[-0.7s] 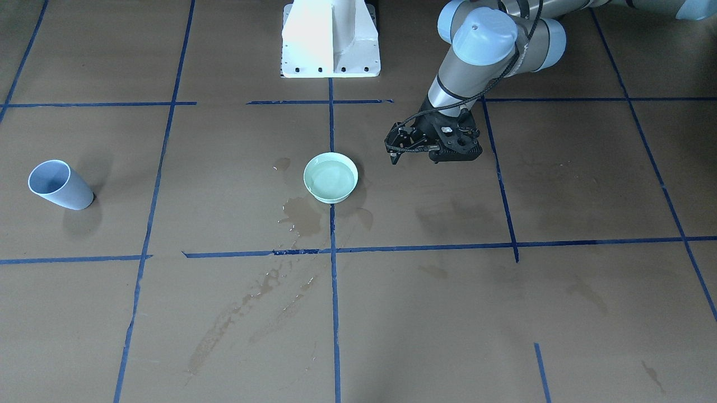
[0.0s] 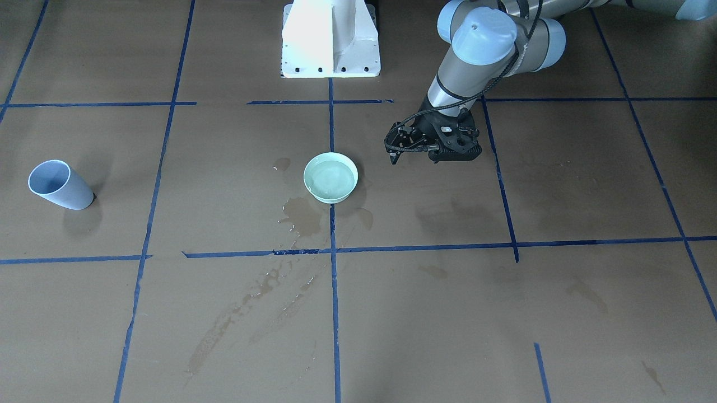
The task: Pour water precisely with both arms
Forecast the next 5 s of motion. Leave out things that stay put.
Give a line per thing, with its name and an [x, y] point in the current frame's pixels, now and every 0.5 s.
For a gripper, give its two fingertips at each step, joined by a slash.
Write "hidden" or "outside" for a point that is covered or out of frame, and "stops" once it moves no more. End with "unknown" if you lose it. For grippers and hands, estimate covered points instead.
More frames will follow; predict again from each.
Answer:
pale green bowl: [330, 178] [330, 178] [330, 178] [330, 178] [329, 179] [327, 180] [375, 179] [424, 177] [481, 176] [542, 174] [603, 173]
robot's left gripper: [431, 162]/[392, 162] [412, 159]/[374, 160] [375, 162]/[338, 167] [365, 171]/[332, 178] [351, 177]/[345, 179] [350, 177]/[349, 177] [371, 174]/[370, 174] [433, 177]/[431, 177] [524, 176]/[523, 176] [613, 167]/[612, 166] [643, 171]/[642, 171]

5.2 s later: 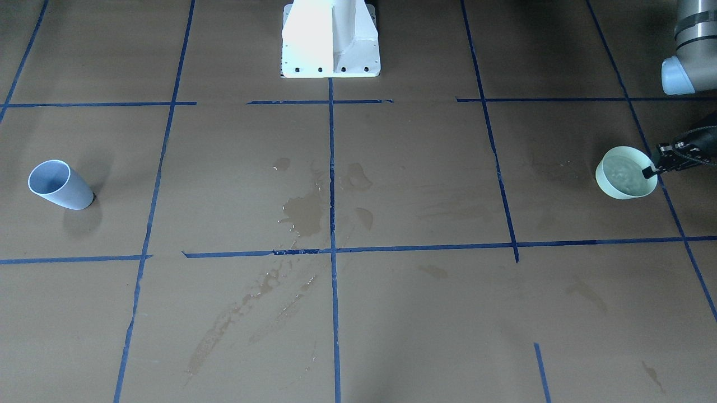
pale green bowl: [626, 172] [620, 180] [610, 185] [594, 188] [584, 189] stops
robot's left gripper: [645, 176]/[644, 175] [645, 182]/[644, 182] [627, 187]/[627, 187] [608, 188]/[607, 188] [615, 187]/[597, 186] [626, 184]/[596, 180] [683, 185]/[646, 178] outside outside outside outside

